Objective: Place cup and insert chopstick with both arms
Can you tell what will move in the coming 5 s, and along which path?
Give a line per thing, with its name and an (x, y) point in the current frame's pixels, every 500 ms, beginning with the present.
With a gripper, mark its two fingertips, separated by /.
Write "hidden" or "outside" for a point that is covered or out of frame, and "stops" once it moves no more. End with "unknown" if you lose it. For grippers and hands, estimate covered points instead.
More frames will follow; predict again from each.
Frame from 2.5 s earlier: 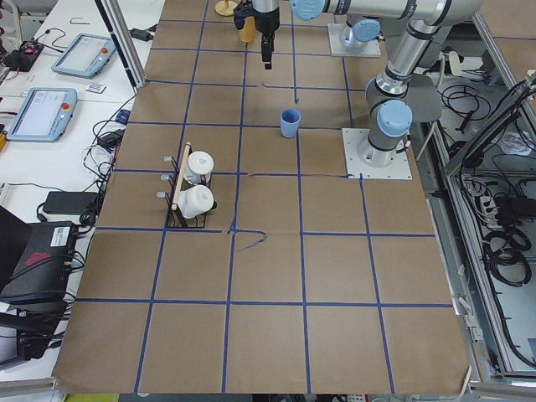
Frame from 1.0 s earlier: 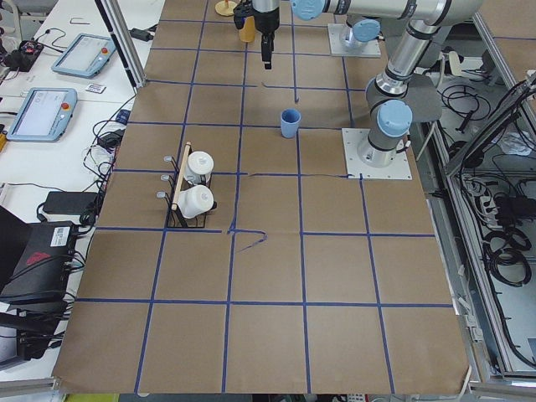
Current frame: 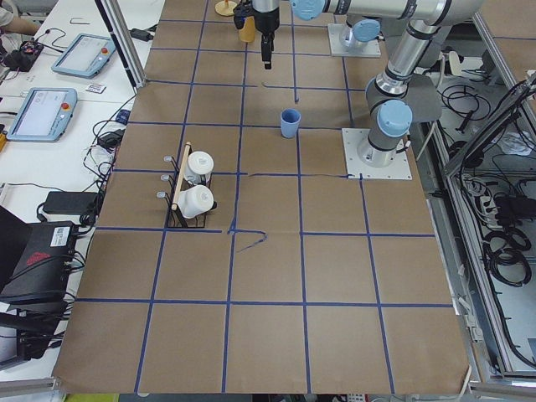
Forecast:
black robot gripper: (268, 69)/(267, 63) (274, 73)/(273, 67) (280, 78)/(279, 71) (287, 89)/(285, 82) (293, 100)/(291, 93) (300, 110)/(297, 103) (297, 111)/(295, 104) stops

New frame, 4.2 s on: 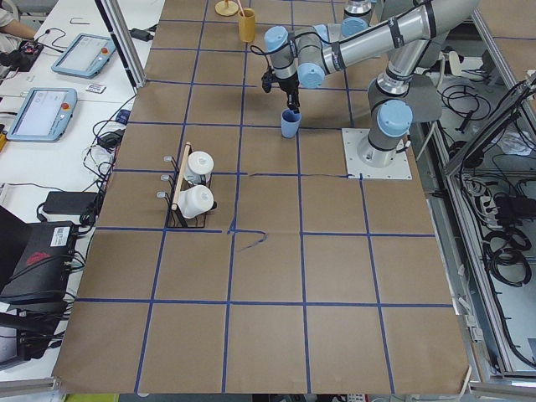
light blue cup: (291, 123) (291, 123) (290, 122) (281, 108) (278, 97) (279, 88) (280, 79) stops
pink chopstick: (243, 13) (243, 12) (244, 10) (242, 5) hidden hidden hidden hidden hidden hidden (270, 40)
black robot gripper: (296, 113)/(295, 109) (295, 112)/(294, 108) (293, 109)/(292, 107) (283, 95)/(282, 93) (280, 86)/(279, 83) (281, 78)/(280, 74) (281, 70)/(280, 66) (273, 62)/(272, 57) (262, 54)/(261, 49) (255, 56)/(254, 50) (250, 59)/(249, 53)

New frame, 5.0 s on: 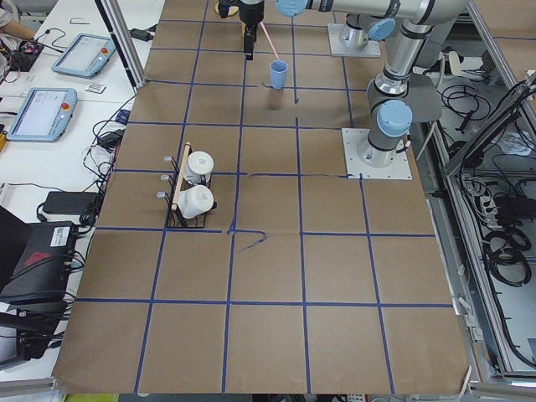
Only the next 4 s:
pink chopstick: (270, 40) (271, 48) (272, 56) (272, 62) stops

